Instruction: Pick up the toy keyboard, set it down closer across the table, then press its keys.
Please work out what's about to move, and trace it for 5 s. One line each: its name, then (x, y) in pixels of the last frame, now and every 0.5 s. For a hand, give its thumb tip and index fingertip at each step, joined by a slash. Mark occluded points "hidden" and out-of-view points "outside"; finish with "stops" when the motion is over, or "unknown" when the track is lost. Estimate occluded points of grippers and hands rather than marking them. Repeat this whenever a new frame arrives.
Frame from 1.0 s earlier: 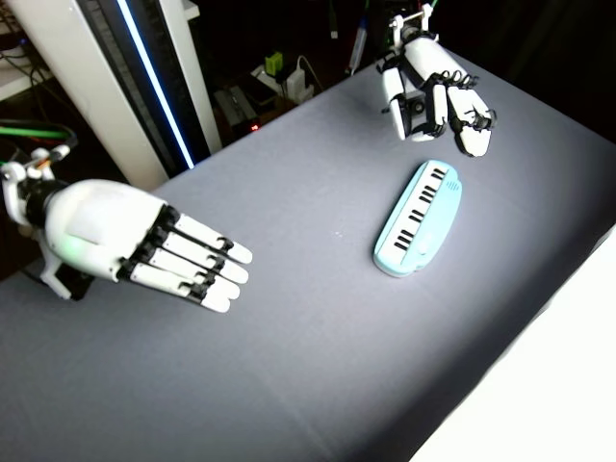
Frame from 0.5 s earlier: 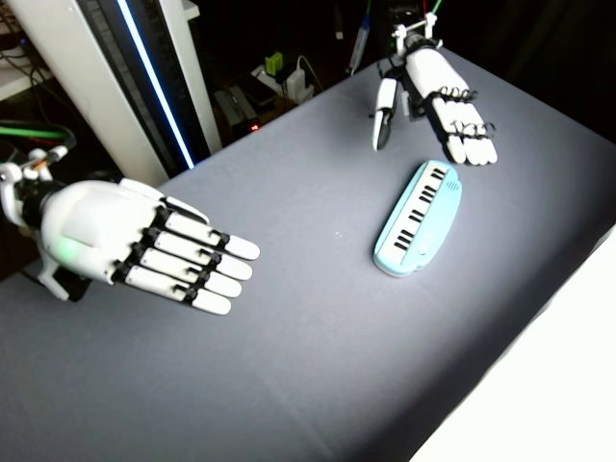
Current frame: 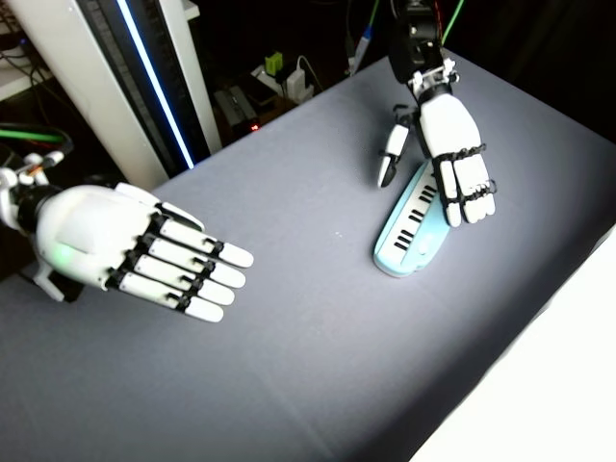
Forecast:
light blue toy keyboard: (419, 218) (419, 218) (405, 214) (391, 210) (319, 241) (281, 268) (287, 278) (287, 278) (287, 278) (281, 283) (279, 284)
left robot hand: (203, 229)/(252, 261) (200, 232)/(249, 266) (200, 228)/(247, 263) (199, 224)/(245, 261) (185, 212)/(223, 250) (182, 193)/(221, 227) (185, 182)/(229, 210) (204, 188)/(252, 215) (246, 208)/(293, 244) (248, 207)/(304, 241) (224, 226)/(270, 266)
right robot hand: (381, 186)/(455, 226) (382, 197)/(456, 241) (374, 194)/(437, 238) (366, 190)/(419, 236) (308, 212)/(339, 272) (276, 234)/(291, 302) (285, 216)/(315, 280) (333, 165)/(397, 207) (400, 141)/(473, 148) (416, 133)/(491, 130) (416, 131)/(492, 126)

